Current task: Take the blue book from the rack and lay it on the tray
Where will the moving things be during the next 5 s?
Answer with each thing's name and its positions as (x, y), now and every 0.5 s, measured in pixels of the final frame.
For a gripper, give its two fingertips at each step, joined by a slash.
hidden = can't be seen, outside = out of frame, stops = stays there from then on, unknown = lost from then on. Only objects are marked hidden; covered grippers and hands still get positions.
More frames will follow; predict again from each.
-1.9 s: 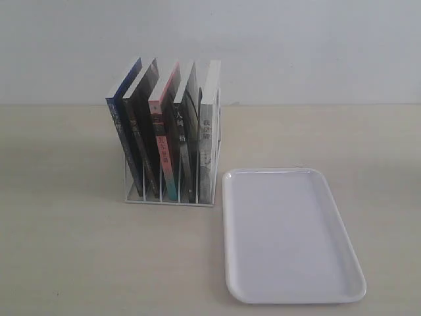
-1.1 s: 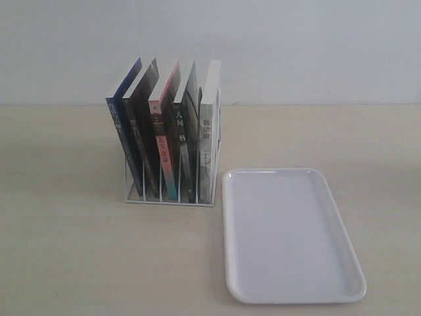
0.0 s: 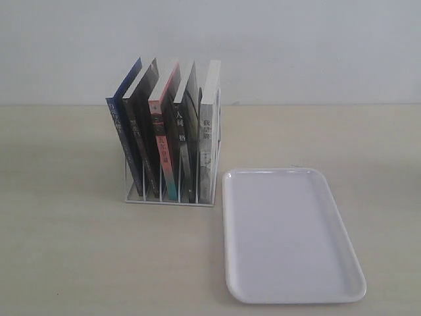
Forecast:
white-grey book: (209, 128) (209, 128) (209, 128) (209, 128) (209, 128) (209, 128) (215, 128) (210, 113) (209, 92) (208, 72) (208, 59)
robot's right gripper: outside (358, 86)/(359, 87) (265, 89)/(266, 89) (214, 69)/(246, 71) (205, 77)/(235, 78) (197, 86)/(227, 88) (205, 93)/(218, 94) (199, 72)/(213, 73) (198, 39)/(213, 40) (197, 2)/(213, 4) outside

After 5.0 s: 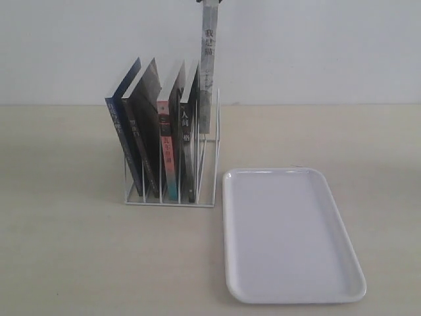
white-grey book: (208, 59) (209, 59) (206, 81) (202, 93) (201, 106) (205, 127) (207, 127) stops
robot's right gripper: outside outside (190, 28)/(205, 28) (185, 45)/(200, 45) (185, 53)/(199, 54) (193, 84)/(206, 84) (184, 62)/(224, 61) (183, 50)/(204, 51) (151, 58)/(173, 59) (155, 84)/(175, 85) (158, 82)/(178, 83)

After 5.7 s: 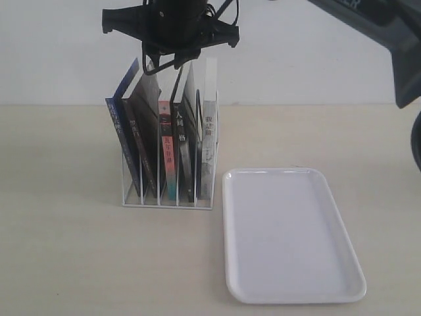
pink and teal book: (172, 127) (172, 127) (172, 127) (174, 127) (174, 127) (174, 127) (174, 127) (174, 127) (176, 127) (175, 124) (175, 103)
robot's right gripper: (154, 63)/(174, 65) (156, 78)/(177, 79) (165, 81)/(185, 82) (174, 80)/(194, 79) (156, 70)/(176, 72) (160, 84)/(180, 85) (161, 84)/(181, 85) (162, 96)/(181, 96) (166, 95)/(178, 95) (166, 88)/(179, 89) (167, 59)/(181, 60)

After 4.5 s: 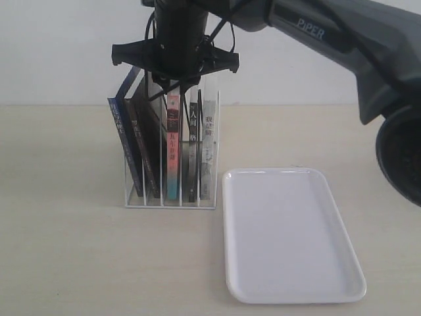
pink and teal book: (175, 124) (175, 103) (177, 82) (178, 76) (179, 75) (179, 78) (176, 101) (175, 116) (174, 125) (173, 132) (173, 132)
robot's right gripper: (166, 88)/(179, 89) (167, 59)/(181, 60) (170, 26)/(185, 28) outside/(189, 1) outside (170, 27)/(185, 29) (165, 57)/(179, 58) (166, 79)/(179, 79) (154, 77)/(187, 78) (152, 67)/(189, 68) (114, 52)/(155, 53)

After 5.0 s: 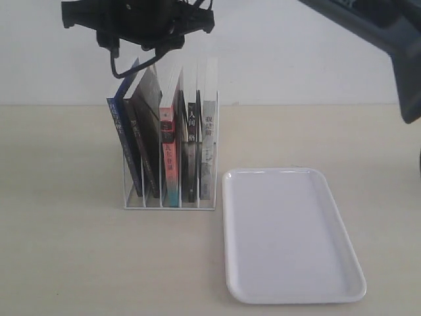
blue book: (132, 125) (132, 125) (132, 125) (132, 125) (132, 125) (134, 125) (136, 124) (134, 103) (131, 76) (154, 46) (183, 14)
dark brown book: (148, 126) (148, 126) (148, 126) (150, 126) (155, 126) stops
robot's right gripper: (114, 52)/(155, 53) (86, 42)/(130, 44) (79, 70)/(120, 72) (89, 82)/(128, 82) (98, 92)/(130, 92) (105, 95)/(126, 94) (115, 94)/(124, 94) (119, 77)/(128, 77) (116, 25)/(127, 26) outside outside

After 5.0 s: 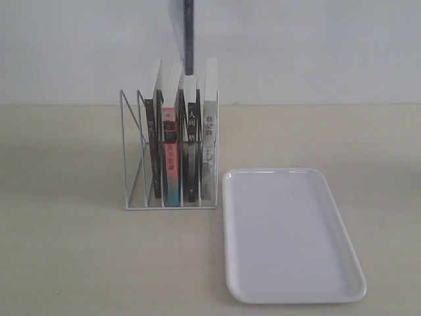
blue book: (183, 14) (218, 4) hidden (311, 0) (328, 28) (322, 67) (297, 121) (279, 160) (268, 158) (263, 157) (267, 158)
dark brown book: (157, 126) (157, 126) (157, 126) (157, 126) (157, 126) (157, 126) (157, 126) (156, 126) (156, 126) (149, 126) (147, 126)
white tray: (289, 234) (289, 234) (289, 234) (289, 234) (289, 234) (289, 234) (289, 234) (288, 230) (284, 220) stops
robot's right gripper: outside outside outside outside outside (334, 34)/(339, 22) (299, 112)/(301, 101) (271, 151)/(272, 142) (263, 158)/(263, 150) (256, 150)/(257, 141) (258, 151)/(259, 143)

